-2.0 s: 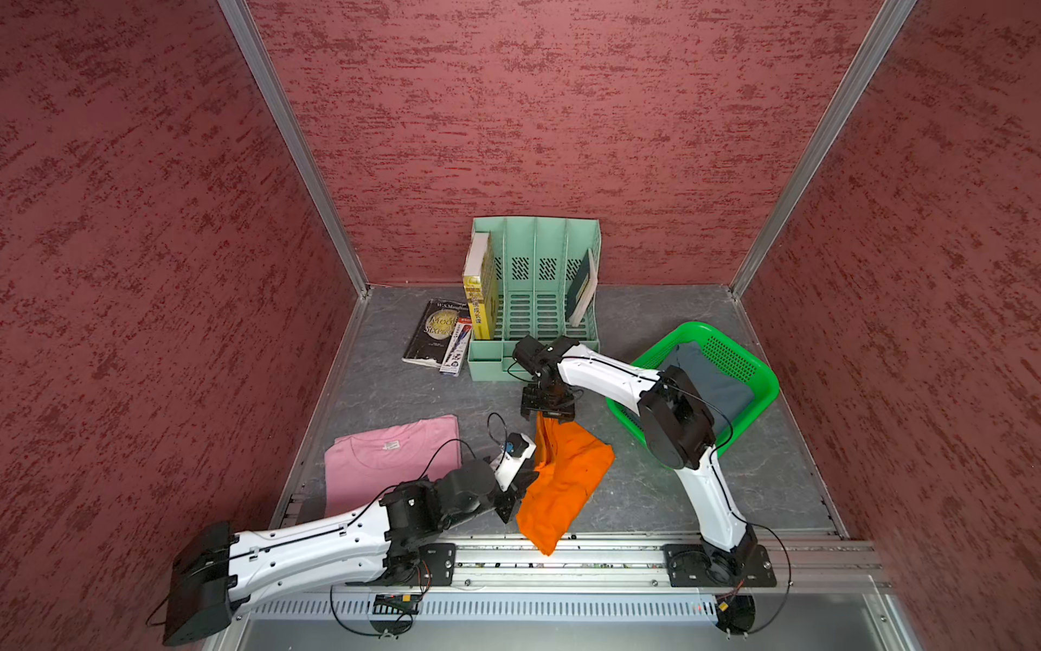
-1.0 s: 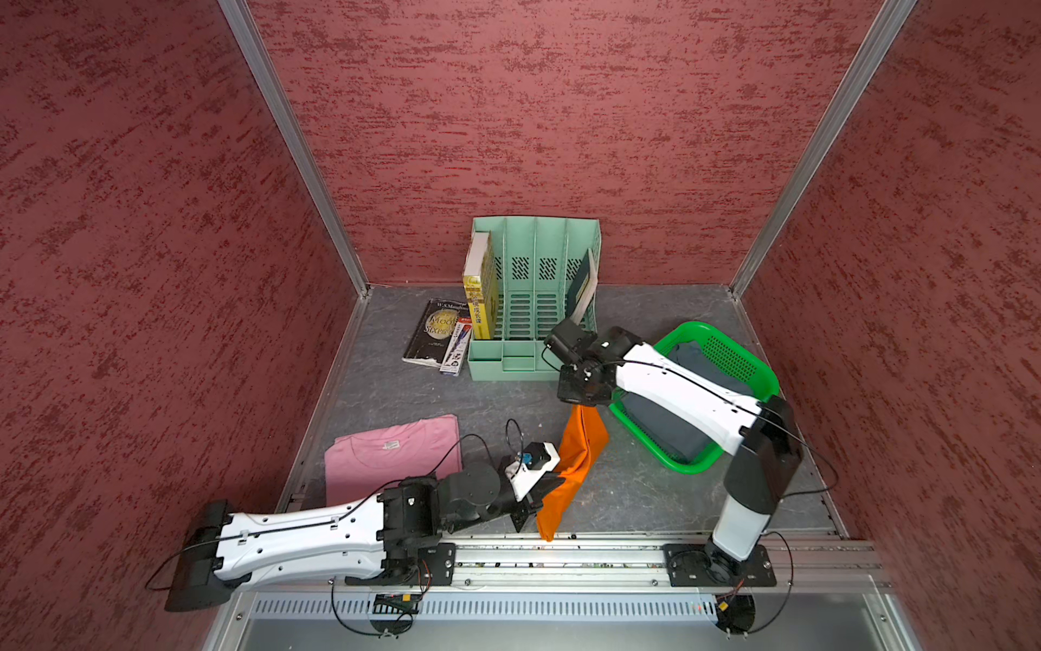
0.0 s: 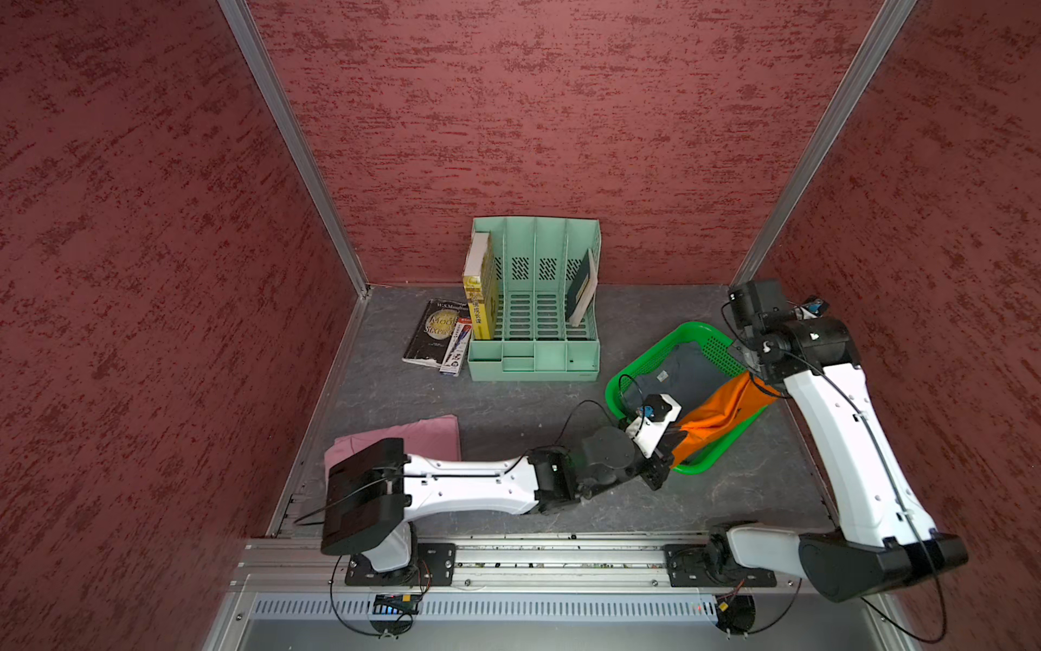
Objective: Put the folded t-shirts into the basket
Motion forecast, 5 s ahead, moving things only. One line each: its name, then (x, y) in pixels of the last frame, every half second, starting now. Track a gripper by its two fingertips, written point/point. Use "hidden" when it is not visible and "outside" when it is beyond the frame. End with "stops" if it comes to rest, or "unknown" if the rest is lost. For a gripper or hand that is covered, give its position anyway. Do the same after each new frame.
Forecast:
orange t-shirt: (721, 415) (732, 417) (760, 423) (731, 428) (692, 436) (638, 451) (586, 463) (623, 452) (690, 445) (661, 438) (645, 431)
green plastic basket: (691, 397) (691, 397) (691, 397) (691, 397) (694, 396) (692, 397) (646, 413) (624, 418) stops
dark grey t-shirt: (688, 402) (688, 402) (688, 402) (688, 402) (689, 401) (688, 402) (645, 419) (622, 422) stops
robot's left gripper: (683, 431)/(685, 433) (675, 422)/(677, 423) (730, 434)/(732, 436) (683, 416)/(684, 416) (625, 430)/(626, 430) (581, 442)/(582, 443) (519, 444)/(521, 444) (590, 461)/(592, 463) (650, 456)/(652, 457) (602, 433)/(604, 434) (589, 429)/(591, 429)
robot's right gripper: (763, 357)/(768, 360) (773, 378)/(778, 381) (826, 388)/(830, 393) (778, 382)/(782, 385) (712, 378)/(715, 381) (641, 400)/(644, 401) (577, 417)/(581, 419) (656, 391)/(660, 393) (742, 385)/(746, 388) (679, 369)/(683, 370) (652, 370)/(655, 372)

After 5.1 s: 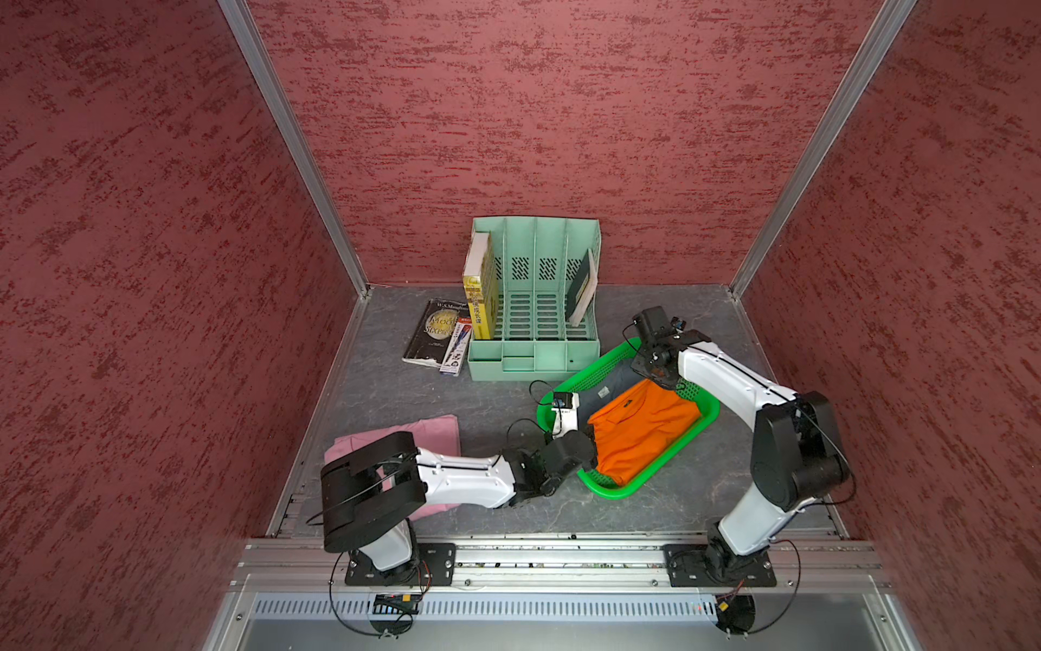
orange t-shirt: (643, 430) (633, 426) (630, 423) (628, 422) (628, 420) (628, 420) (643, 417) (663, 413) stops
pink t-shirt: (392, 474) (392, 474) (392, 474) (392, 474) (396, 474) (407, 472) (459, 466) (495, 463) (497, 464) (499, 463) (504, 454)
green plastic basket: (628, 417) (628, 417) (628, 417) (628, 417) (628, 417) (628, 417) (643, 413) (666, 409) stops
robot's left gripper: (589, 428)/(591, 428) (575, 423)/(583, 423) (534, 413)/(559, 414) (398, 412)/(423, 391) (381, 429)/(399, 402) (384, 427)/(402, 400) (410, 425)/(432, 401) (407, 451)/(431, 423) (422, 463)/(449, 439) (432, 452)/(447, 440) (452, 434)/(454, 433)
robot's right gripper: (651, 369)/(655, 370) (640, 363)/(649, 367) (646, 335)/(666, 344) (524, 419)/(542, 410) (447, 495)/(473, 485) (454, 489)/(461, 487) (540, 469)/(542, 469) (535, 434)/(556, 427) (532, 412)/(553, 406) (525, 412)/(542, 409) (530, 414)/(532, 414)

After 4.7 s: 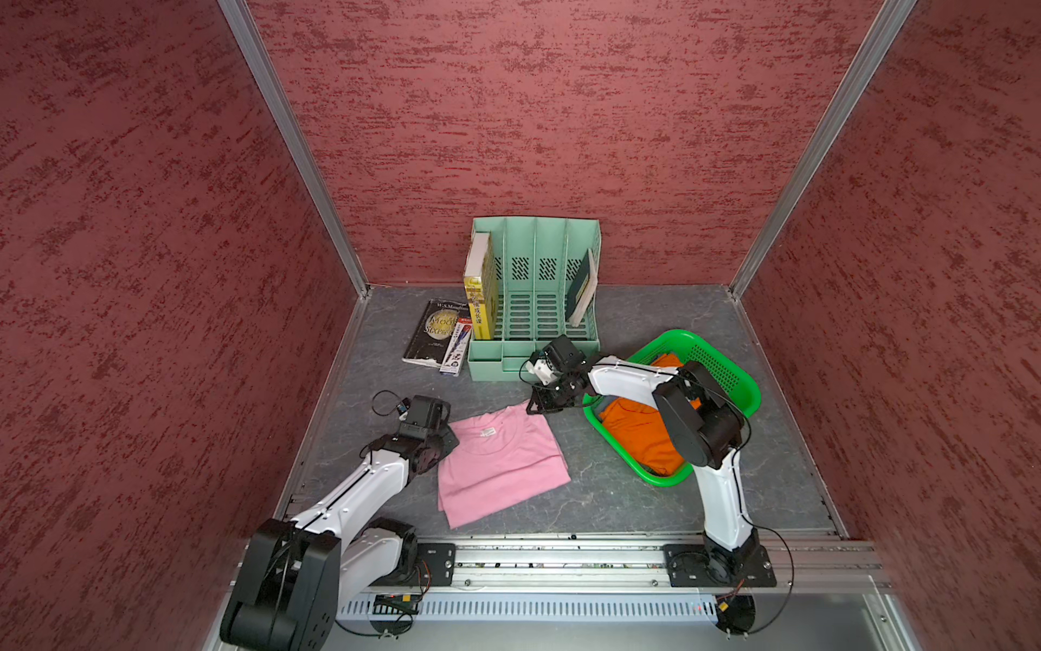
pink t-shirt: (501, 462) (507, 446) (557, 419) (671, 426) (726, 441) (715, 444) (693, 432) (678, 418) (674, 415) (670, 414) (663, 419)
robot's left gripper: (444, 444)/(446, 443) (459, 424)/(461, 423) (502, 420)/(504, 420) (623, 451)/(626, 453) (689, 448)/(692, 449) (685, 450)/(687, 449) (644, 426)/(647, 426) (637, 414)/(639, 414) (629, 407)/(637, 402) (593, 412)/(608, 404) (543, 413)/(566, 407)
robot's right gripper: (528, 411)/(531, 411) (535, 397)/(537, 396) (592, 373)/(594, 372) (701, 373)/(705, 372) (774, 367)/(778, 367) (741, 372)/(745, 372) (701, 365)/(704, 365) (680, 362)/(682, 362) (682, 354)/(693, 352) (694, 343)/(707, 344) (633, 395)/(644, 396)

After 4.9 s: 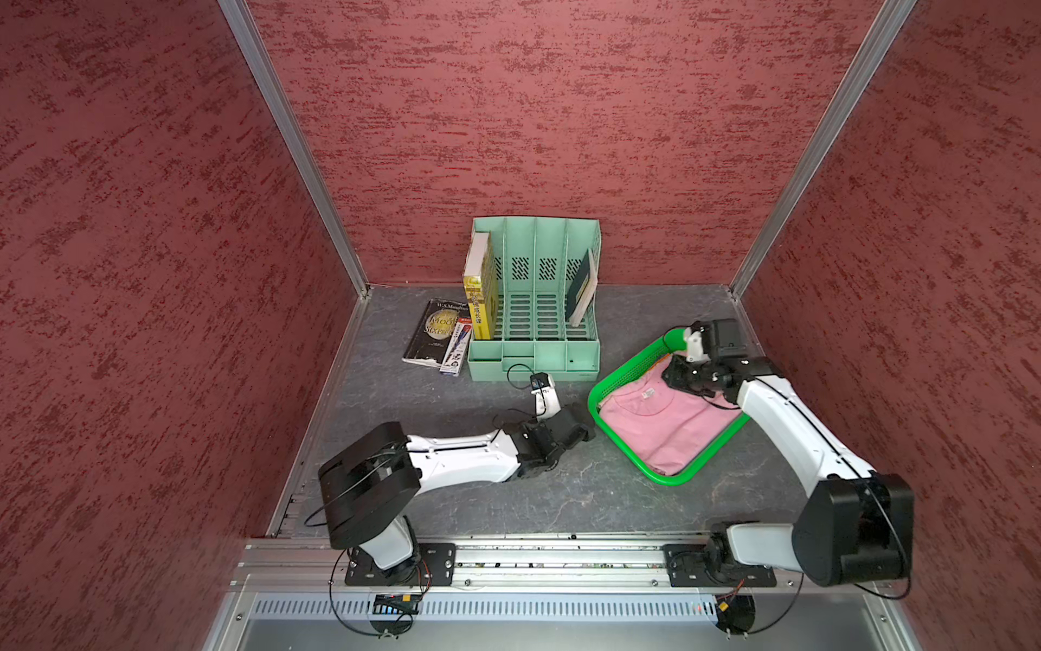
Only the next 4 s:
pink t-shirt: (669, 415) (639, 434) (596, 448) (535, 448) stops
green plastic basket: (673, 407) (643, 425) (600, 439) (540, 441) stops
robot's left gripper: (557, 413)/(576, 408) (471, 419)/(499, 406) (434, 416)/(469, 396) (409, 409)/(443, 388) (414, 388)/(454, 389) (412, 363)/(449, 364) stops
robot's right gripper: (660, 375)/(671, 379) (599, 441)/(609, 440) (494, 465)/(505, 460) (531, 400)/(550, 392) (638, 361)/(680, 359) (662, 370)/(700, 371) stops

